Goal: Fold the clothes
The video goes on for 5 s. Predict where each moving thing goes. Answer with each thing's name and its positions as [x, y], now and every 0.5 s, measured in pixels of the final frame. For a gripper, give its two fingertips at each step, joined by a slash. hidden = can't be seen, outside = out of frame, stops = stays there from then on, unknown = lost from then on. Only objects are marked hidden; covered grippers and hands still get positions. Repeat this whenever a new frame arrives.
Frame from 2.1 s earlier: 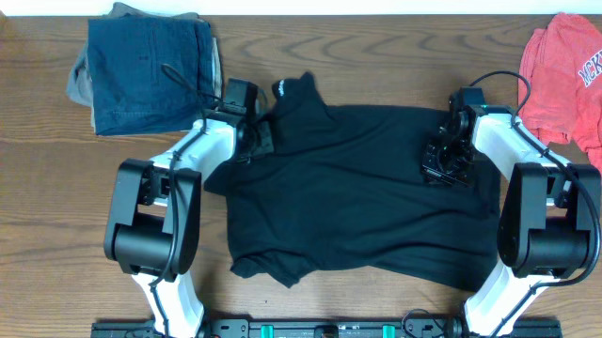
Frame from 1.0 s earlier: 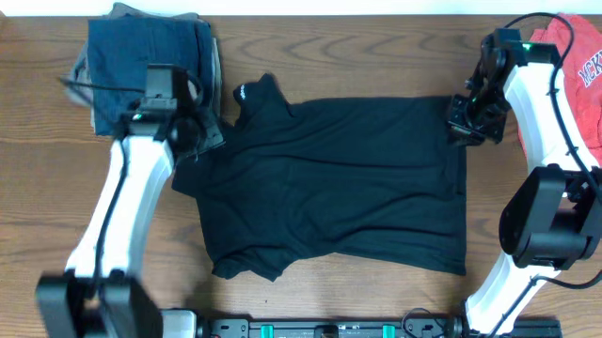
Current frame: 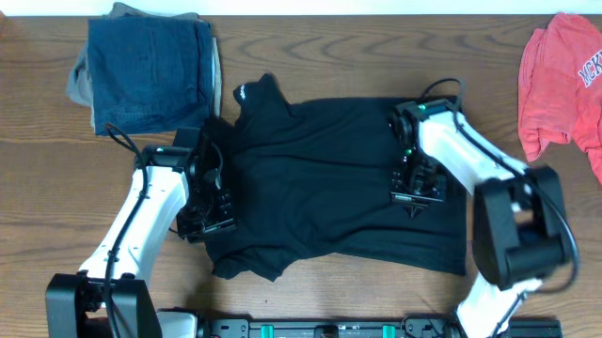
robot's left gripper: [215, 238]/[236, 231] [196, 252]/[235, 240] [225, 273]/[245, 259] [229, 275]/[250, 249] [220, 272]/[239, 244] [226, 268]/[236, 254] [237, 260]/[237, 259] [237, 251]/[237, 250] stops
robot's right gripper: [413, 215]/[413, 215] [413, 201]/[453, 212] [413, 198]/[452, 210] [409, 187]/[457, 202] [428, 179]/[474, 198] [427, 180]/[473, 197] [427, 180]/[473, 197] [440, 204]/[482, 228] [445, 228]/[480, 258] [438, 248]/[469, 280] [434, 251]/[462, 285]

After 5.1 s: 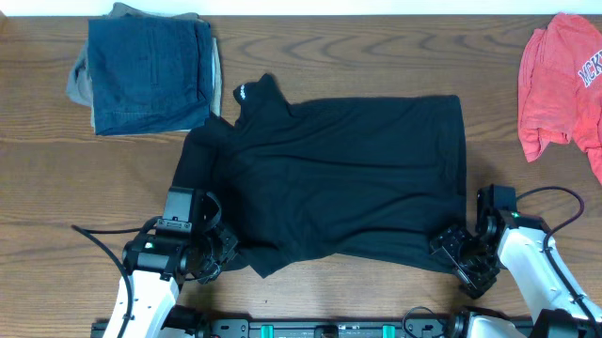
black t-shirt: [328, 180] [328, 180] [330, 176] [333, 170] [337, 161] [336, 157] stops
robot's left gripper: [236, 249]/[236, 248] [237, 249]/[237, 248] [249, 249]/[250, 248] [262, 208]/[263, 208] [249, 156]/[250, 156] [257, 143]/[258, 142] [256, 136]/[257, 136] [249, 143]/[250, 142] [247, 149]/[248, 148] [247, 150]/[247, 150] [251, 149]/[252, 148]
robot's right gripper: [435, 253]/[461, 285] [442, 258]/[453, 273] [451, 270]/[451, 270] [469, 241]/[469, 241] [471, 232]/[472, 233] [474, 212]/[474, 212] [469, 195]/[472, 200] [459, 197]/[474, 214] [478, 191]/[495, 210] [472, 199]/[481, 207] [481, 198]/[481, 198]

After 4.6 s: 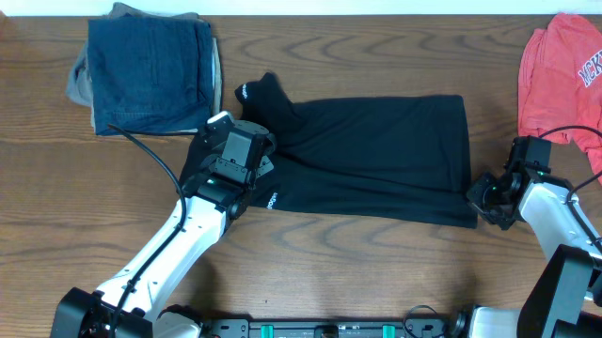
black t-shirt: [335, 156] [335, 154] [335, 151] [334, 150] [334, 150] [334, 150] [334, 150] [334, 150] [334, 150] [335, 152] [363, 178]
robot's left gripper: [247, 150]/[247, 150] [250, 144]/[251, 144] [240, 131]/[241, 130] [236, 139]/[237, 138] [210, 142]/[231, 130] [212, 161]/[242, 149] [248, 187]/[253, 186] [233, 186]/[233, 186] [231, 186]/[232, 186] [230, 204]/[230, 204] [237, 225]/[237, 224]
robot's right gripper: [473, 201]/[480, 207] [485, 190]/[485, 190] [489, 171]/[489, 171] [475, 149]/[477, 151] [473, 145]/[497, 162] [458, 165]/[484, 182] [436, 187]/[442, 190] [436, 188]/[437, 189] [437, 188]/[439, 189] [443, 189]/[443, 189] [482, 225]/[482, 225]

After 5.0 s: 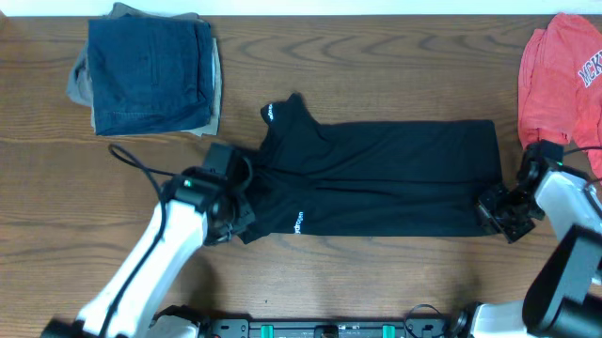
black t-shirt: [363, 178] [363, 178] [362, 178] [361, 178] [358, 180] [353, 185] [351, 190] [349, 194] stops
robot's left gripper: [237, 225]/[237, 224] [262, 190]/[262, 189] [251, 198]/[251, 197] [232, 199]/[233, 199] [232, 206]/[232, 205] [223, 237]/[224, 237] [215, 235]/[216, 234] [220, 173]/[248, 161] [224, 128]/[255, 117] [226, 136]/[253, 127] [234, 134]/[259, 125]
robot's right gripper: [482, 225]/[482, 225] [483, 196]/[485, 199] [455, 199]/[455, 199] [452, 207]/[452, 207] [450, 216]/[450, 216] [453, 218]/[453, 218] [470, 227]/[470, 227] [454, 164]/[487, 186] [409, 171]/[450, 185] stops

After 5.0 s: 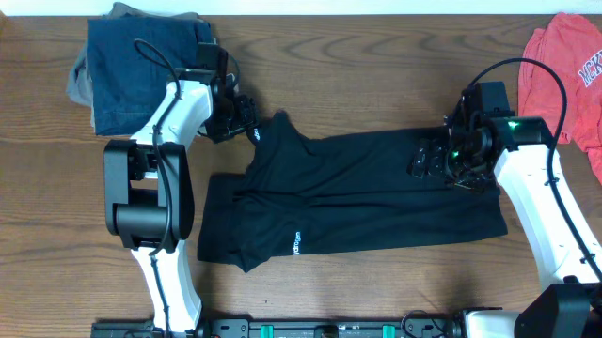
robot's left gripper: [234, 134]/[259, 125] [254, 136]/[270, 131] [261, 133]/[262, 133] [256, 125]/[257, 125] [256, 126]/[258, 125] [255, 126]/[259, 125] [255, 123]/[259, 122] stops
robot's right gripper: [411, 168]/[450, 181] [411, 168]/[450, 181] [411, 168]/[450, 180] [417, 149]/[457, 161] [481, 108]/[516, 127] [469, 116]/[497, 130] [467, 123]/[490, 134] [472, 124]/[486, 131] [468, 124]/[482, 131] [469, 124]/[485, 131] [477, 128]/[477, 128]

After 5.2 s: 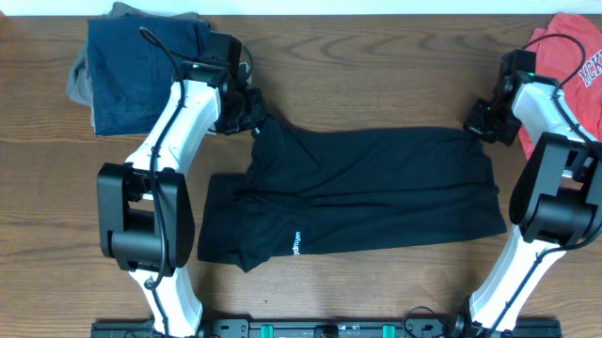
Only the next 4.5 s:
black t-shirt: [349, 195] [348, 194] [348, 193] [349, 202] [348, 210] [345, 216] [342, 221] stops
robot's left gripper: [257, 122]/[258, 122] [252, 109]/[253, 109] [257, 111]/[259, 111] [265, 141]/[266, 141] [261, 178]/[262, 178] [235, 190]/[236, 190] [228, 208]/[230, 207] [230, 231]/[231, 231] [228, 236]/[230, 235] [231, 221]/[232, 221]
robot's right gripper: [480, 136]/[480, 136] [483, 142]/[483, 142] [486, 141]/[486, 141] [485, 147]/[485, 147] [494, 152]/[494, 152] [506, 175]/[506, 175] [510, 206]/[510, 206] [510, 208]/[510, 208] [498, 202]/[512, 214] [468, 187]/[472, 190]

